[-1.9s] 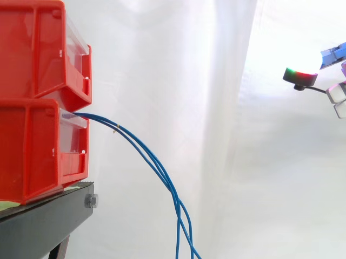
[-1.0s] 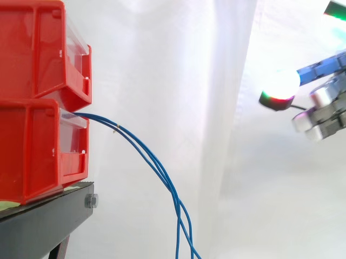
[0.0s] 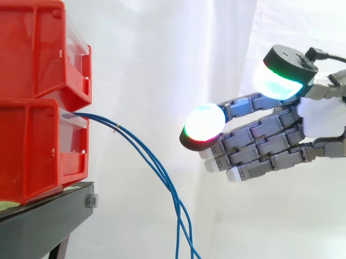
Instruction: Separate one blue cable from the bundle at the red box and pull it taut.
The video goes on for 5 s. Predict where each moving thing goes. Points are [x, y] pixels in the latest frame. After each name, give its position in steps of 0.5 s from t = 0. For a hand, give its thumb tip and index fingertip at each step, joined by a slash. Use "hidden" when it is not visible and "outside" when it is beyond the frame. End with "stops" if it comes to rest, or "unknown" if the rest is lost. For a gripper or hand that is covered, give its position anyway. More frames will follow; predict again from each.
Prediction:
blue cable: [157, 172] [157, 172] [157, 172] [157, 172] [157, 172] [157, 172] [157, 172] [158, 172] [162, 168] [163, 168] [167, 166]
blue cable with yellow tape: [157, 163] [157, 163] [157, 163] [157, 163] [157, 163] [157, 163] [157, 163] [159, 164] [162, 163] [164, 162] [168, 160]
blue cable: [161, 167] [161, 167] [161, 167] [161, 167] [161, 167] [161, 167] [161, 167] [164, 167] [168, 167] [169, 166] [173, 165]
five-fingered robot hand: [271, 90]/[199, 121] [254, 112]/[182, 142] [225, 141]/[155, 168] [223, 144]/[151, 179] [210, 144]/[137, 186] [207, 139]/[138, 188] [205, 146]/[135, 194] [203, 153]/[135, 195] [203, 142]/[134, 181] [200, 140]/[132, 179] [197, 140]/[131, 172]

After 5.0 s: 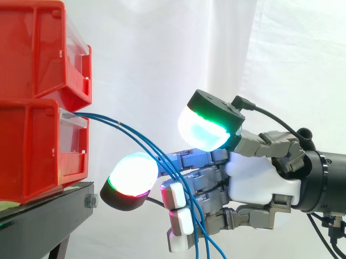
blue cable: [167, 166] [173, 162] [178, 159] [183, 154] [190, 148] [194, 143] [197, 135] [198, 129] [198, 128] [197, 137] [197, 142]
blue cable with yellow tape: [168, 160] [173, 157] [178, 154] [183, 149] [189, 143] [192, 138] [194, 131] [193, 126] [191, 125] [189, 133] [190, 137]
blue cable: [173, 165] [179, 162] [185, 158] [192, 154] [200, 150] [203, 145] [202, 135] [200, 128] [199, 127] [205, 136] [208, 140]
five-fingered robot hand: [197, 140]/[131, 172] [195, 131]/[134, 161] [189, 135]/[136, 157] [186, 131]/[140, 152] [185, 121]/[145, 147] [184, 114]/[151, 141] [180, 110]/[152, 129] [177, 108]/[151, 121] [176, 107]/[155, 121] [185, 118]/[160, 131] [181, 112]/[162, 137]

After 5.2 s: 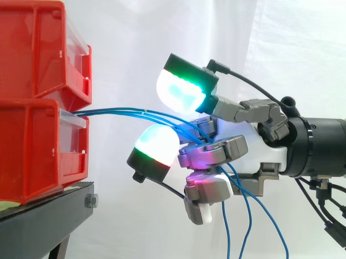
blue cable: [197, 141] [192, 141] [195, 139] [195, 139] [194, 140] [195, 138] [194, 140] [190, 145] [188, 149] [189, 147] [185, 149]
blue cable with yellow tape: [190, 135] [191, 135] [190, 131] [190, 131] [191, 132] [194, 128] [192, 129] [170, 150] [147, 169] [151, 168] [151, 169]
blue cable: [207, 139] [202, 144] [202, 142] [201, 143] [201, 145] [202, 144] [200, 146] [194, 152] [193, 156] [197, 154] [191, 149]
five-fingered robot hand: [174, 102]/[162, 137] [183, 122]/[162, 134] [197, 135]/[166, 130] [189, 122]/[161, 128] [171, 96]/[155, 128] [174, 91]/[158, 124] [179, 101]/[162, 125] [189, 127]/[164, 133] [192, 129]/[163, 140] [174, 111]/[162, 148] [171, 112]/[158, 148]

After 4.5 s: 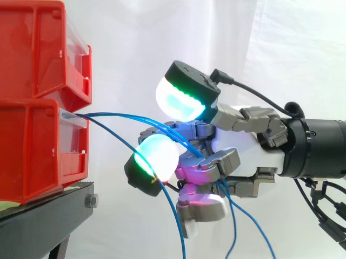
blue cable: [189, 147] [185, 149] [180, 151] [178, 149] [177, 143] [178, 136] [180, 131] [186, 128] [192, 125] [196, 124] [198, 127]
blue cable with yellow tape: [151, 168] [151, 169] [151, 169] [151, 169] [150, 169] [150, 170] [149, 170] [147, 172] [146, 173] stops
blue cable: [197, 154] [191, 149] [185, 145] [182, 141] [182, 140] [182, 136] [182, 130] [183, 128] [183, 127] [184, 127] [187, 134]
five-fingered robot hand: [174, 111]/[162, 148] [171, 112]/[158, 148] [168, 114]/[154, 149] [166, 114]/[151, 146] [165, 113]/[150, 138] [162, 112]/[148, 132] [161, 112]/[147, 128] [174, 115]/[154, 121] [186, 118]/[161, 114] [196, 121]/[167, 110] [194, 126]/[168, 119]

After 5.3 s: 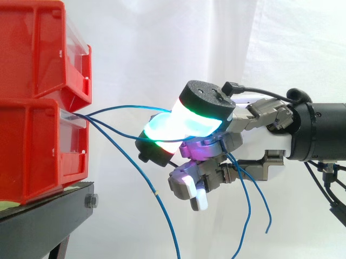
blue cable: [198, 129] [198, 129] [196, 131] [190, 137] [182, 148] [189, 149] [188, 146] [187, 142] [188, 139] [195, 138] [203, 136]
blue cable with yellow tape: [144, 175] [143, 175] [142, 175] [138, 178] [138, 179] [138, 179] [138, 179] [138, 179] [137, 179] [133, 180] [128, 180]
blue cable: [189, 139] [189, 141] [180, 148] [147, 172] [159, 171] [161, 172] [160, 172] [160, 172] [159, 172] stops
five-fingered robot hand: [192, 128]/[168, 125] [196, 141]/[167, 125] [196, 141]/[165, 125] [186, 103]/[160, 126] [184, 115]/[164, 142] [181, 119]/[161, 143] [175, 118]/[157, 139] [169, 117]/[153, 134] [168, 118]/[153, 132] [187, 123]/[172, 137] [206, 128]/[191, 142]

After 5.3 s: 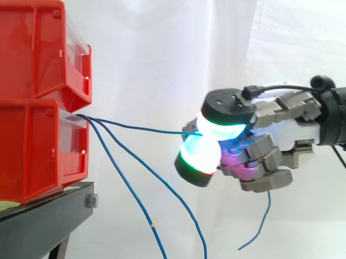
blue cable: [207, 135] [223, 145] [229, 163] [224, 154] [215, 137] stops
blue cable with yellow tape: [125, 181] [120, 180] [101, 183] [83, 184] [65, 184] stops
blue cable: [156, 174] [141, 183] [115, 189] [96, 183] [79, 175] stops
five-fingered robot hand: [218, 132]/[203, 146] [249, 144]/[232, 157] [272, 163]/[257, 176] [291, 157]/[275, 170] [309, 144]/[292, 156] stops

